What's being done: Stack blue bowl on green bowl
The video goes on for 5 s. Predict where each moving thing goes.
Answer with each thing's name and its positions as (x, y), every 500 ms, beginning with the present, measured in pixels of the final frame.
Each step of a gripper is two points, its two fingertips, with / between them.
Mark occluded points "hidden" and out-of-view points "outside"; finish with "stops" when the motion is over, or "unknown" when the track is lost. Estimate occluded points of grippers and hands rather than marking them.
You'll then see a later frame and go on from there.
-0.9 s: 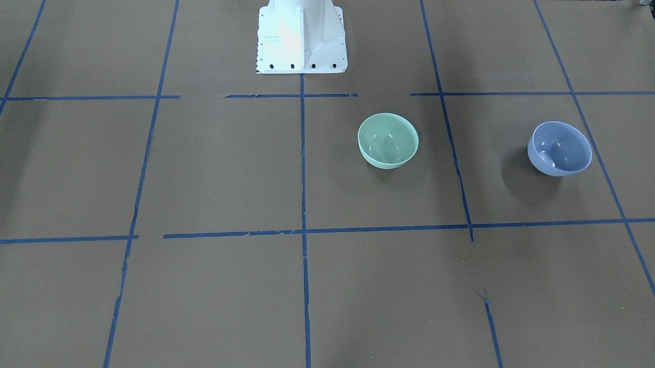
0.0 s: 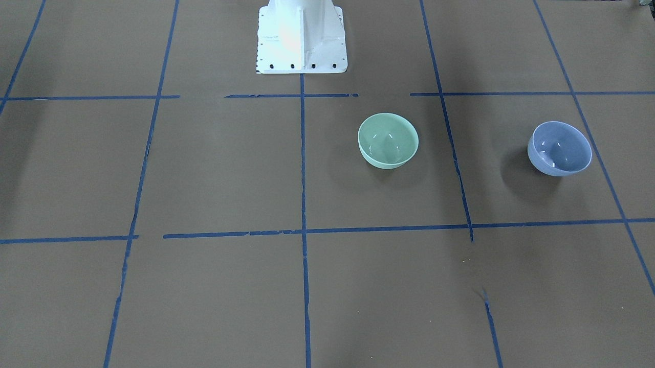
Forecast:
blue bowl: (560, 149) (560, 149) (560, 149) (560, 149) (557, 149) (555, 149) (540, 147) (492, 139) (444, 130) (412, 127) (401, 131)
robot's left gripper: outside outside/(641, 109) (628, 136)/(596, 132) (611, 145)/(581, 144) (596, 149)/(573, 149) (587, 150)/(573, 150) (579, 145)/(577, 145) (550, 129)/(548, 129) (463, 122)/(461, 122) (425, 132)/(424, 132) (417, 131)/(416, 132)

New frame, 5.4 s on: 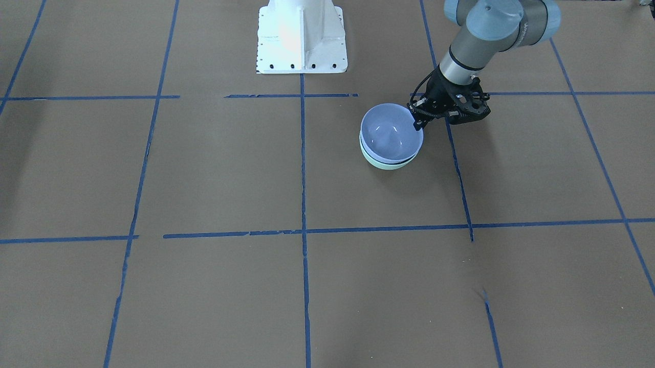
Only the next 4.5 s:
robot's left gripper: (418, 130)/(416, 130) (421, 129)/(414, 130) (434, 123)/(406, 127) (524, 132)/(489, 126) outside/(624, 118) outside stops

